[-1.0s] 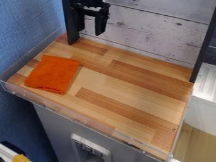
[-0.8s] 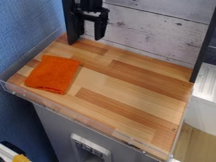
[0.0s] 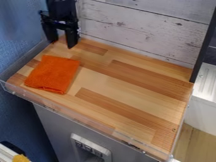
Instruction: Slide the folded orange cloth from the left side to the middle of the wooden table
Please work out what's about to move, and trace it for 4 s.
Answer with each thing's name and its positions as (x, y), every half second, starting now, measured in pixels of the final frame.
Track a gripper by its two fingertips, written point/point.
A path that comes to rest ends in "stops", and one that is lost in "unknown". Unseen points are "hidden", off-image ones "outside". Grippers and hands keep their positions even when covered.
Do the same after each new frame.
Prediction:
folded orange cloth: (53, 74) (53, 74) (53, 74) (53, 74) (53, 74) (53, 74) (63, 74) (88, 72) (104, 70)
black robot gripper: (53, 42)/(71, 47) (43, 45)/(61, 50) (47, 53)/(54, 55) (50, 60)/(54, 61) (52, 68)/(55, 69) (52, 76)/(55, 77) (63, 77)/(65, 78) (88, 75)/(90, 76) (104, 73)/(107, 74)

